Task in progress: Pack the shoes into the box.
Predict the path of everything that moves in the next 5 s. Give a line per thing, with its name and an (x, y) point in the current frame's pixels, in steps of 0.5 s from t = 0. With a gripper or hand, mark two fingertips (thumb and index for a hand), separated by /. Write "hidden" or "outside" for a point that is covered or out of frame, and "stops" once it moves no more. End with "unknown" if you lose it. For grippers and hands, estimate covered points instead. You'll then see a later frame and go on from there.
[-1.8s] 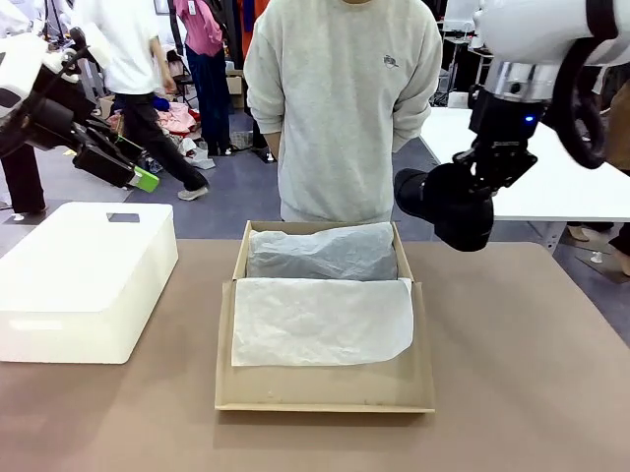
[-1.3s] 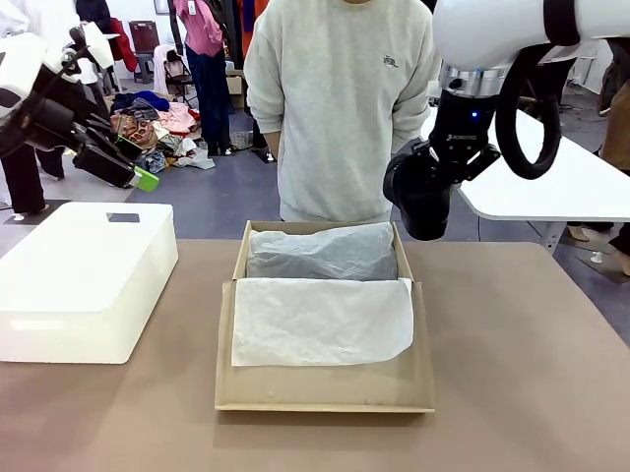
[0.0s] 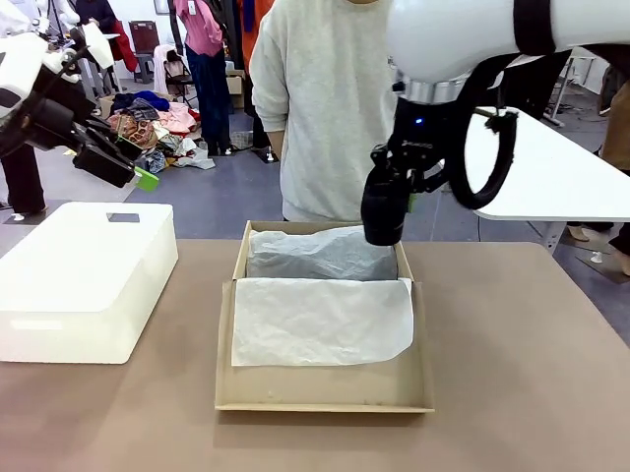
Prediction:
black leather shoe: (386, 202) (349, 208) (335, 211) (335, 211) (334, 214) (326, 229) (324, 241) (325, 244) (324, 249) (318, 254) (313, 260)
robot's right gripper: (406, 212)/(403, 211) (357, 220)/(355, 219) (323, 225)/(322, 223) (328, 222)/(327, 220) (311, 226)/(310, 224) (291, 239)/(290, 237) (293, 253)/(292, 251) (293, 255)/(293, 253) (294, 257)/(294, 255) (285, 267)/(285, 266) (281, 271)/(281, 269)

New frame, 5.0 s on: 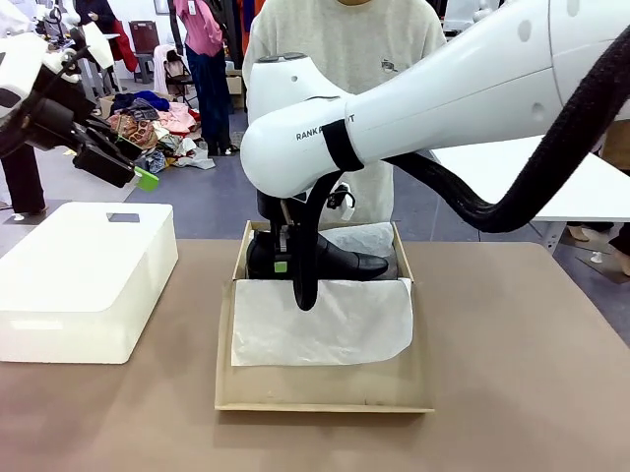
black leather shoe: (313, 260) (314, 261) (314, 265) (313, 275) (313, 279) (313, 279) (313, 279) (313, 279) (313, 279) (315, 271) (317, 262)
white tissue paper: (322, 297) (322, 297) (322, 297) (320, 280) stops
hand on the left: outside outside outside outside outside outside outside (279, 206)/(276, 211) (279, 217)/(273, 225) (286, 221)/(281, 230) (293, 226)/(289, 235)
robot's right gripper: (281, 271)/(281, 269) (281, 272)/(281, 271) (282, 279)/(282, 271) (284, 248)/(286, 225) (285, 247)/(287, 217) (286, 248)/(288, 218) (336, 229)/(320, 201) (410, 215)/(365, 201) (437, 212)/(385, 208) (437, 211)/(384, 207) (457, 200)/(406, 202)

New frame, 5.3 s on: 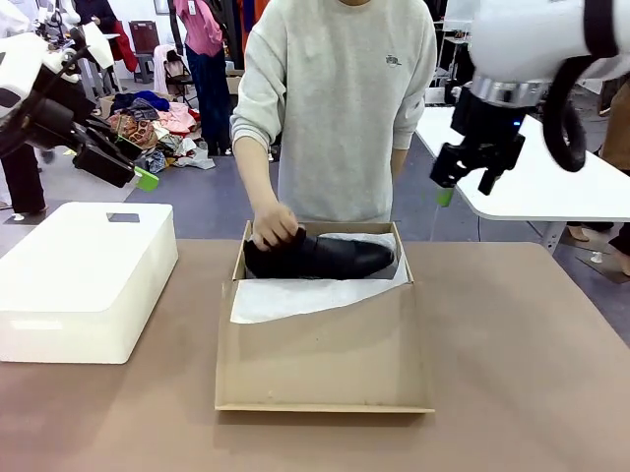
black leather shoe: (318, 257) (322, 259) (322, 270) (324, 277) hidden hidden hidden hidden hidden hidden hidden
white tissue paper: (318, 276) (319, 280) (319, 280) (319, 283) (321, 272) (323, 258) (325, 245) (325, 248) (324, 256) stops
hand on the left: (297, 228)/(293, 238) (313, 257)/(305, 265) (318, 274)/(309, 280) (318, 274)/(311, 280) (315, 254)/(308, 259) (311, 230)/(304, 234) (307, 206)/(299, 210) (300, 214)/(291, 220) (292, 231)/(282, 238) (293, 204)/(283, 211) (287, 188)/(280, 194)
hand on the right: outside outside outside outside outside outside (358, 206)/(354, 221) (353, 208)/(357, 229) (346, 211)/(361, 240) (362, 195)/(377, 216) (390, 201)/(399, 209)
robot's right gripper: (482, 194)/(441, 203) (497, 198)/(485, 218) (497, 199)/(489, 221) (483, 201)/(487, 225) (479, 225)/(511, 249) (483, 229)/(499, 239) (487, 230)/(488, 230) (486, 228)/(486, 228) (486, 229)/(486, 230) (481, 238)/(482, 238) (471, 262)/(471, 263)

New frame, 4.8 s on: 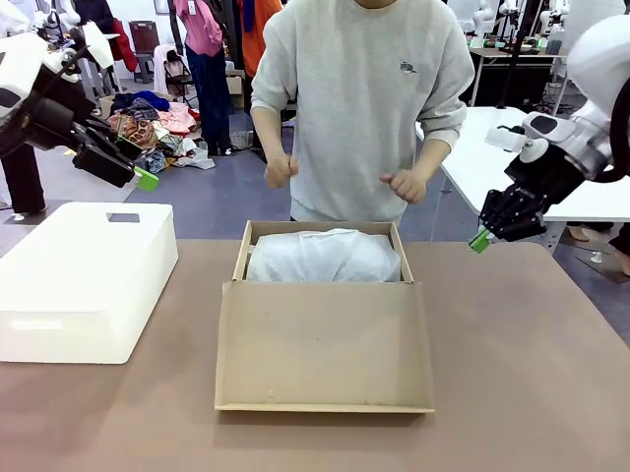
cardboard shoebox with hinged lid: (324, 319) (324, 319) (324, 319) (324, 319) (324, 319) (324, 319) (324, 318) (324, 317) (325, 316) (325, 311) (324, 295)
hand on the left: (296, 171)/(288, 176) (273, 213)/(267, 221) (279, 216)/(273, 225) (278, 212)/(273, 221) outside outside outside outside outside outside outside
hand on the right: (380, 178)/(392, 188) (405, 236)/(411, 242) (397, 232)/(401, 240) outside outside outside outside outside outside outside outside
robot's right gripper: (475, 250)/(475, 251) (465, 281)/(465, 282) (458, 308)/(458, 309) (456, 313)/(456, 313) (455, 314)/(455, 314) (444, 325)/(444, 325) (432, 334)/(433, 334) (422, 345)/(422, 345) (416, 348)/(416, 348) (411, 337)/(411, 337) (416, 324)/(417, 324)

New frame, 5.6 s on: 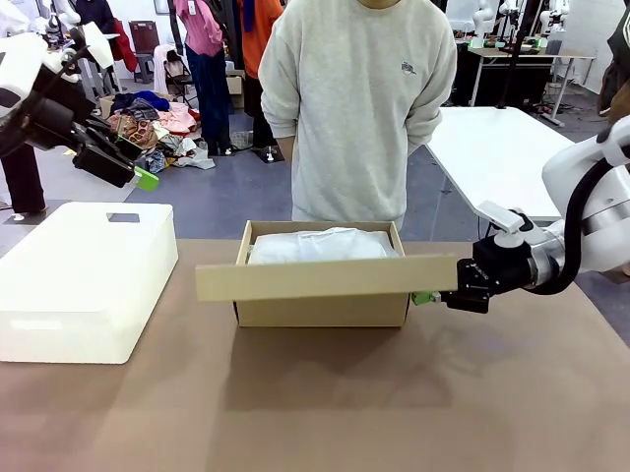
robot's left gripper: (154, 185)/(140, 156) (154, 185)/(140, 156) (154, 185)/(140, 156) (154, 185)/(140, 156) (154, 185)/(140, 156) (154, 185)/(139, 157) (176, 179)/(156, 159) (197, 180)/(172, 163) (228, 184)/(201, 170) (229, 183)/(202, 170) (246, 188)/(225, 184)
robot's right gripper: (415, 301)/(416, 301) (412, 266)/(412, 267) (407, 241)/(407, 242) (403, 236)/(403, 236) (403, 236)/(403, 236) (403, 234)/(403, 235) (401, 213)/(404, 218) (410, 206)/(415, 221) (424, 205)/(423, 234) (425, 208)/(424, 236) (442, 185)/(429, 212)

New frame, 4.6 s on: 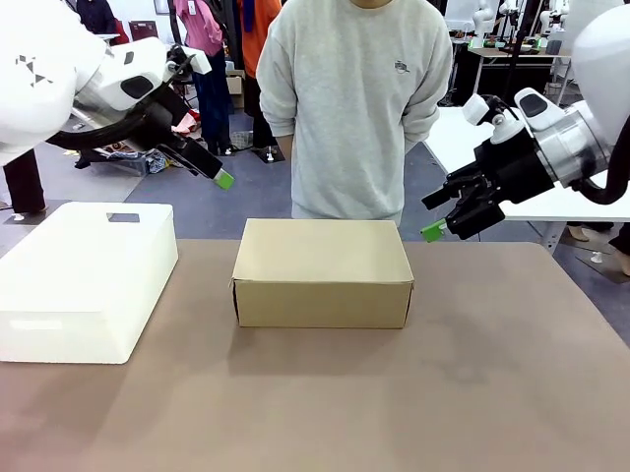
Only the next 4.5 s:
robot's left gripper: (229, 184)/(202, 171) (253, 188)/(235, 185) (275, 192)/(273, 192) (287, 192)/(287, 192) (302, 195)/(302, 195) (311, 210)/(311, 210) (319, 221)/(319, 221) (320, 228)/(320, 228) (316, 201)/(316, 201) (306, 198)/(306, 198)
robot's right gripper: (426, 207)/(425, 235) (448, 183)/(433, 210) (468, 188)/(446, 218) (477, 175)/(452, 207) stops

